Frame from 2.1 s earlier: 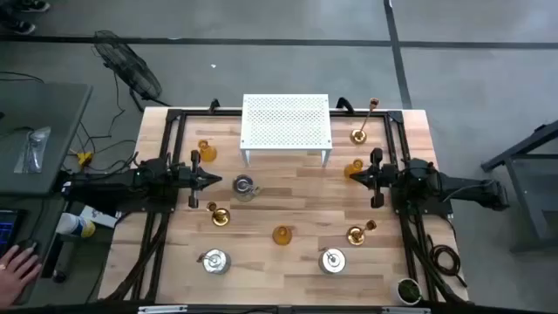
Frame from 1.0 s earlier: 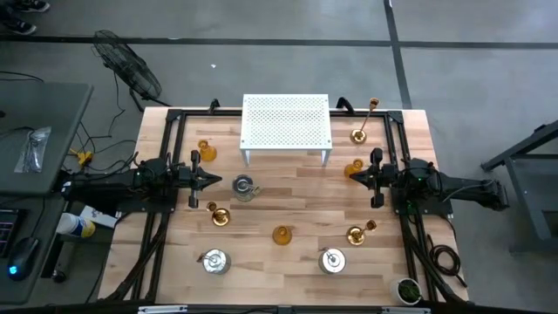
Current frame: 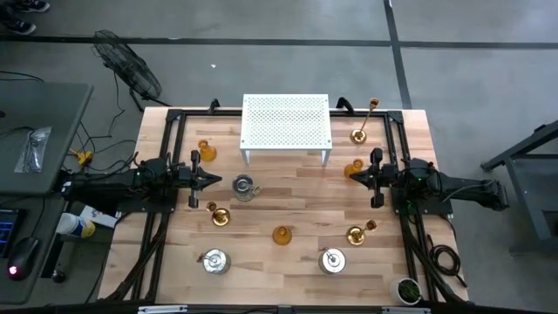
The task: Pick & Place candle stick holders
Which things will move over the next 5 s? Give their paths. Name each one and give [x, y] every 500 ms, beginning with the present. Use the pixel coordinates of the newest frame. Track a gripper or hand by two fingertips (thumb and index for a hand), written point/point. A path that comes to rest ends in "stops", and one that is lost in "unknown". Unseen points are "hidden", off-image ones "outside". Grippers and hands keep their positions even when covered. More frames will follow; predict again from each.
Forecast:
robot's right gripper: [349, 176]/[349, 176] [349, 176]/[349, 176] [349, 176]/[349, 176] [349, 176]/[349, 176] [349, 176]/[349, 176] [349, 172]/[349, 172] [352, 162]/[352, 162] [367, 138]/[368, 138] [368, 126]/[378, 123] [363, 113]/[373, 111] [363, 108]/[369, 108]

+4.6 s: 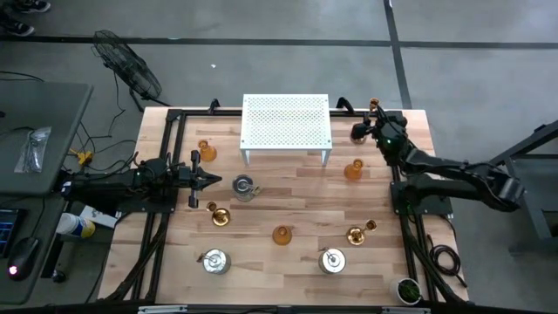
tall gold candlestick holder: [364, 125] [364, 125] [364, 125] [361, 110] [358, 95] [345, 84] [320, 81] stops
hand on the right: outside outside outside outside outside outside [370, 305]/[400, 310] [368, 302]/[399, 308] [369, 297]/[400, 304] stops
robot's right gripper: [363, 111]/[373, 109] [364, 108]/[369, 108] [366, 109]/[367, 109] [365, 102]/[366, 102] [368, 80]/[368, 80] [341, 64]/[342, 64] [318, 64]/[318, 64] stops

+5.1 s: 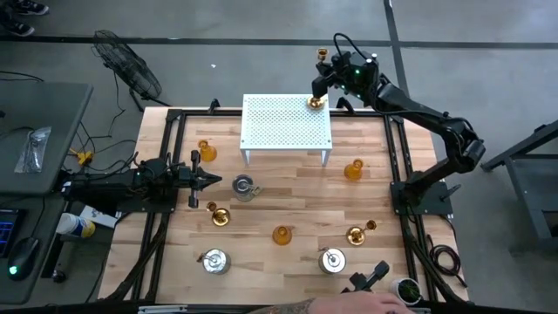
hand on the right: [369, 293]/[399, 300] [369, 293]/[399, 300] [370, 293]/[399, 300] [372, 294]/[399, 301] [372, 297]/[399, 304] [373, 310]/[397, 312] outside outside outside outside outside
robot's right gripper: [317, 64]/[318, 64] [317, 65]/[318, 64] [316, 66]/[319, 65] [314, 68]/[322, 62] [314, 71]/[323, 65] [318, 84]/[327, 78] [324, 101]/[333, 94] [334, 123]/[341, 114] [352, 141]/[361, 136] [360, 158]/[369, 152] [354, 163]/[363, 157]

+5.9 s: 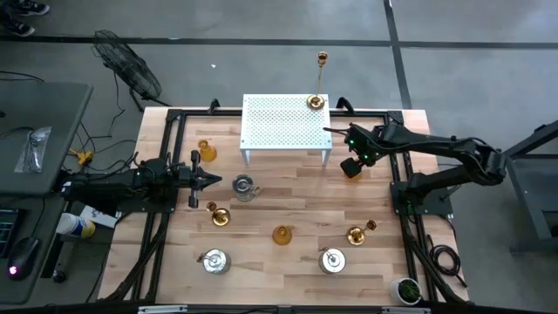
amber glass candle holder: [354, 170] [354, 170] [354, 170] [354, 170] [354, 169] [355, 168] [359, 153] [350, 142] [331, 130] [320, 123] [317, 120]
robot's right gripper: [351, 168]/[362, 161] [352, 168]/[362, 162] [350, 168]/[360, 161] [351, 168]/[361, 161] [352, 167]/[359, 162] [355, 167]/[362, 162] [362, 158]/[369, 154] [355, 139]/[361, 133] [333, 127]/[339, 121] [323, 119]/[330, 113] [319, 116]/[326, 111]

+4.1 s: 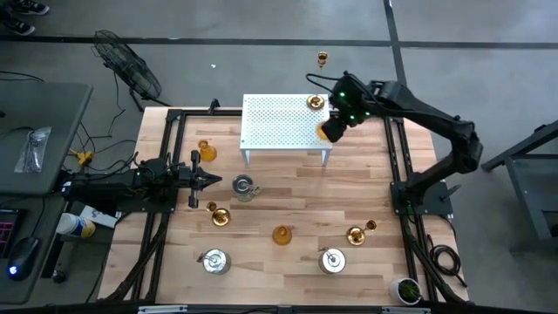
amber glass candle holder: [326, 128] [318, 121] [316, 120] [316, 120] [316, 120] [316, 119] [316, 119] hidden hidden [315, 117] [315, 117]
robot's right gripper: [329, 126]/[335, 120] [321, 118]/[328, 113] [319, 117]/[326, 111] [319, 117]/[326, 111] [318, 117]/[326, 110] [316, 115]/[324, 108] [314, 113]/[322, 106] [311, 112]/[319, 106] [310, 112]/[320, 104] [315, 115]/[325, 106] [340, 134]/[347, 122]

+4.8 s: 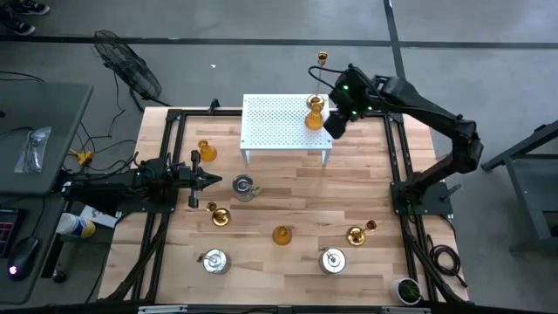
gold candlestick holder: [360, 233] [360, 233] [360, 233] [360, 233] [360, 233] [360, 233] [360, 234] [357, 237] [357, 241] stops
robot's right gripper: [328, 124]/[337, 114] [357, 152]/[363, 139] [376, 182]/[378, 168] [389, 218]/[387, 205] [376, 231]/[371, 218] [366, 238]/[361, 223] [362, 234]/[360, 227] [358, 231]/[358, 229] [356, 228]/[356, 228] [367, 229]/[367, 222] [381, 247]/[378, 230]

